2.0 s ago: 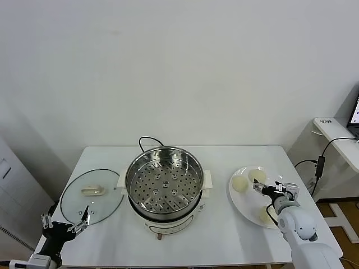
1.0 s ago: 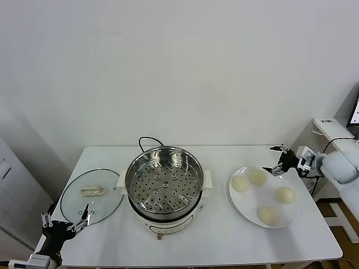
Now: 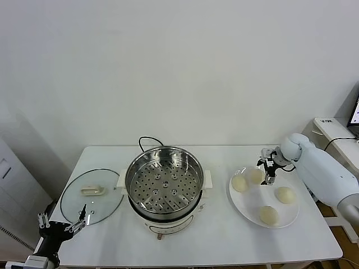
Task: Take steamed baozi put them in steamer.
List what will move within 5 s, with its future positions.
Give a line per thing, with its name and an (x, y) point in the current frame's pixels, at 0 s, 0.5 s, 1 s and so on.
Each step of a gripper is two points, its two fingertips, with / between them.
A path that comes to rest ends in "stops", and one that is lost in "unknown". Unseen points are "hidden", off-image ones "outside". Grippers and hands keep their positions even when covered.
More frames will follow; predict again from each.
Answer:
white steamed baozi: (257, 176) (255, 170) (252, 164) (222, 166) (193, 168) (163, 169) stops
robot's left gripper: (57, 199)/(85, 204) (56, 201)/(84, 206) (53, 200)/(82, 205) (51, 197)/(81, 201) (52, 194)/(82, 199) stops
robot's right gripper: (258, 167)/(260, 183) (258, 171)/(259, 179) (243, 150)/(245, 156) (192, 138)/(197, 143) (166, 161)/(172, 163) (158, 169)/(166, 170) (152, 161)/(170, 165) (185, 133)/(197, 149) (230, 151)/(237, 169) (239, 171)/(243, 188) (239, 177)/(242, 191)

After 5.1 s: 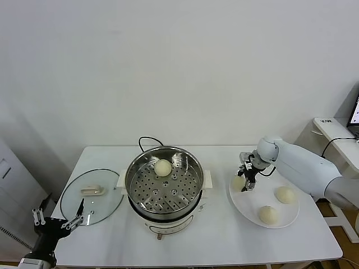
white steamed baozi: (240, 183) (234, 167) (211, 164) (179, 174) (146, 184) stops
white steamed baozi: (268, 215) (268, 215) (268, 215) (268, 215) (268, 215) (268, 215) (268, 215) (268, 215) (268, 215) (268, 215) (261, 194)
robot's left gripper: (53, 193)/(83, 198) (52, 192)/(82, 197) (53, 189)/(84, 194) (53, 189)/(84, 194) (54, 189)/(85, 194) (56, 188)/(86, 193) (58, 187)/(88, 192) (58, 188)/(88, 194) stops
robot's right gripper: (240, 179)/(242, 190) (234, 164)/(236, 172) (195, 145)/(197, 154) (160, 174)/(161, 183) (148, 181)/(148, 193) (153, 168)/(152, 188) (204, 147)/(208, 166) (255, 179)/(263, 198) (265, 201)/(275, 221) (264, 208)/(271, 221) (254, 182)/(258, 191)

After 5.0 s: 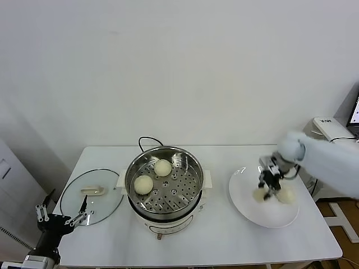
white steamed baozi: (261, 194) (208, 160) (176, 179) (169, 198) stops
white steamed baozi: (285, 194) (285, 194) (285, 194) (285, 194) (285, 194) (285, 194) (285, 194) (285, 194) (285, 194) (262, 173) (235, 165)
robot's right gripper: (254, 182)/(258, 191) (198, 150)/(205, 157) (165, 181)/(175, 183) (160, 199)/(175, 199) (158, 176)/(181, 181) (218, 139)/(230, 156) (266, 167)/(275, 185) (280, 183)/(287, 201) (284, 188)/(289, 202) (267, 174)/(270, 182) (207, 139)/(208, 148)

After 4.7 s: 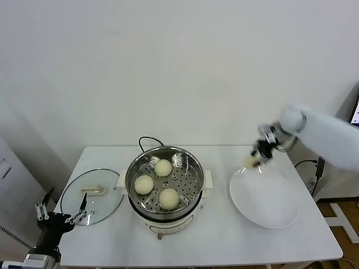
white steamed baozi: (251, 162) (225, 167) (200, 171) (185, 175) stops
robot's left gripper: (55, 188)/(86, 193) (55, 187)/(86, 192) (56, 187)/(87, 192) (56, 187)/(86, 192) (56, 186)/(86, 190) (58, 183)/(88, 188) (57, 180)/(87, 186) (58, 184)/(86, 192) (74, 186)/(89, 201) (83, 184)/(91, 199) (87, 177)/(91, 191)
robot's right gripper: (245, 154)/(248, 162) (189, 147)/(190, 156) (184, 166)/(186, 176) (186, 169)/(187, 184) (182, 149)/(181, 168) (195, 98)/(181, 110) (239, 136)/(221, 138) (260, 179)/(240, 181) (275, 198)/(253, 198) (282, 207)/(259, 207) (287, 210)/(263, 209)

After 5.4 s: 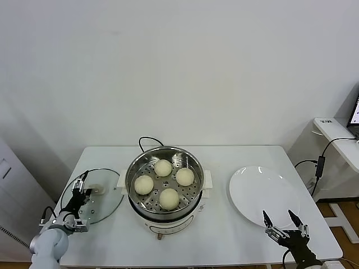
glass lid with cream handle: (92, 197) (90, 195) (82, 186) (89, 170) (129, 173) (149, 176) (163, 177) stops
robot's left gripper: (88, 171)/(92, 185) (88, 174)/(91, 180) (78, 169)/(79, 170) (71, 148)/(72, 150) (123, 152)/(124, 153) (153, 154)/(153, 155) (162, 155)/(162, 157) (161, 156)/(162, 157) (161, 158)/(161, 160) (158, 160)/(164, 171) (152, 151)/(169, 170)
robot's right gripper: (288, 211)/(264, 211) (289, 212)/(265, 211) (287, 208)/(263, 208) (285, 205)/(261, 205) (292, 210)/(268, 210) (295, 213)/(270, 213) (295, 214)/(271, 214) (296, 214)/(271, 214) (296, 213)/(272, 212) (293, 211)/(269, 211) (286, 200)/(263, 201)

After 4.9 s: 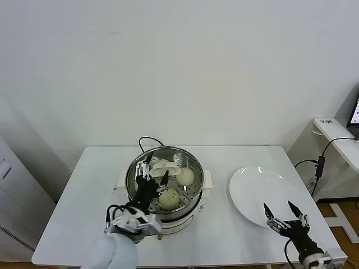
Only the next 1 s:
robot's left gripper: (152, 153)/(167, 172) (138, 141)/(161, 156) (102, 146)/(129, 153)
robot's right gripper: (288, 204)/(265, 204) (279, 186)/(257, 187) (271, 179)/(250, 180)

